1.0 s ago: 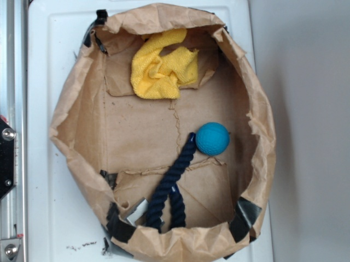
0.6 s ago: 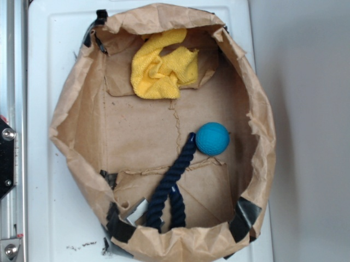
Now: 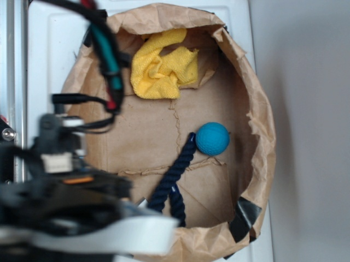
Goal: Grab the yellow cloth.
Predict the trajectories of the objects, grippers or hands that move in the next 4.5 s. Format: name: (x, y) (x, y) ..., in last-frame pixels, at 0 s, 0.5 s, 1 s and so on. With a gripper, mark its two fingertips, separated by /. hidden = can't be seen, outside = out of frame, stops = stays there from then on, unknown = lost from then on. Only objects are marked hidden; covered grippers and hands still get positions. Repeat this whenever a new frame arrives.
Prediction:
yellow cloth: (163, 68) (163, 68) hidden hidden (163, 68) (163, 68) (165, 65) (166, 66) (161, 69) (147, 86)
black robot gripper: (93, 232)/(77, 156) (153, 186)/(121, 116) (164, 161)/(125, 98) (175, 137)/(129, 80) (190, 124)/(149, 68) (195, 109)/(159, 55) (189, 92)/(166, 55) (182, 80)/(171, 63) (175, 82)/(166, 69) (148, 102)/(137, 88)

